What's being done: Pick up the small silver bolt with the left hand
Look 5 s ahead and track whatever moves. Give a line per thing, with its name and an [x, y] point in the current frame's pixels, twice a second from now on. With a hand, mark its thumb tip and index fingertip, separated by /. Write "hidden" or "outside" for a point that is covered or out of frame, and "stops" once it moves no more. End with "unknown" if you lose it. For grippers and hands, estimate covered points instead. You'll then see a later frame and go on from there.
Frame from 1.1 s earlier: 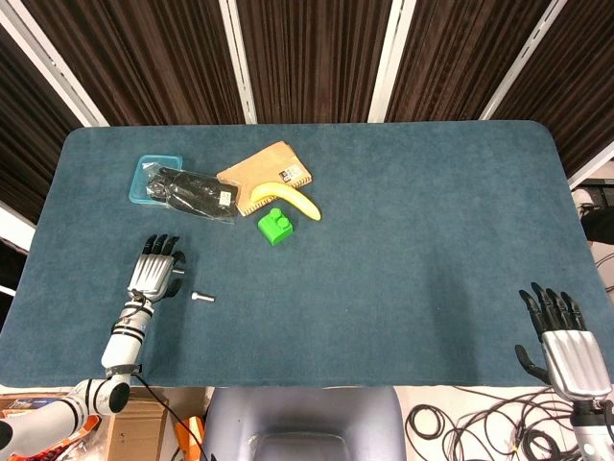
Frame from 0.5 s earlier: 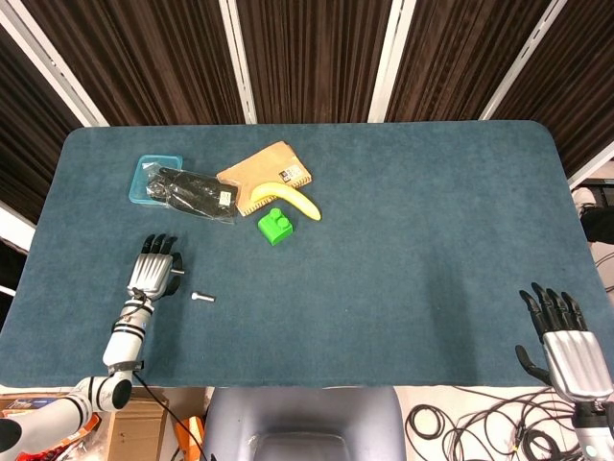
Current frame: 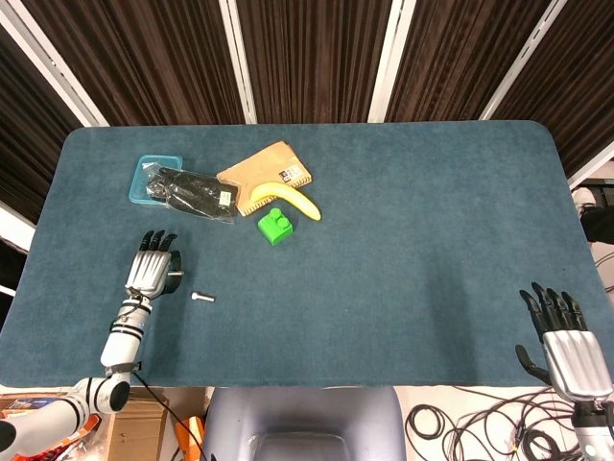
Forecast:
small silver bolt: [173, 273] [165, 268] [162, 268] [157, 267] [152, 265] stops
left robot hand: [178, 277]/[178, 269] [170, 272]/[169, 264] [166, 272]/[165, 264] [161, 271]/[159, 263] [155, 269]/[155, 259] [157, 267]/[158, 251] [185, 279]/[189, 254] [206, 298]/[212, 283] [208, 302]/[211, 291] [207, 303]/[209, 295] [202, 299]/[203, 291]

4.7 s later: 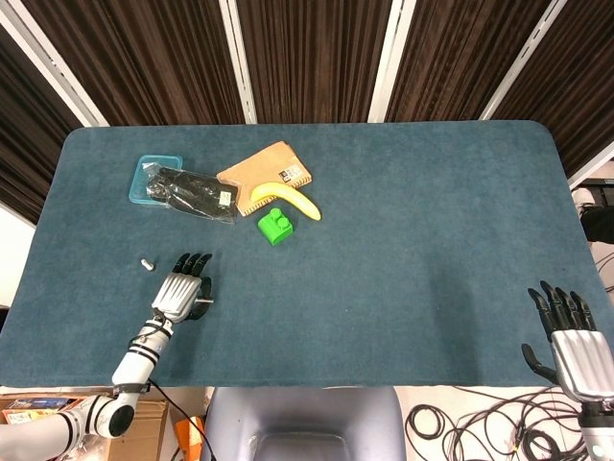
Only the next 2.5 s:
small silver bolt: [202, 301] [193, 291] [194, 296] [190, 297] [186, 298] [182, 299]
left robot hand: [207, 304]/[208, 297] [199, 296]/[200, 287] [199, 301]/[199, 291] [194, 301]/[193, 292] [189, 302]/[188, 293] [185, 303]/[184, 293]

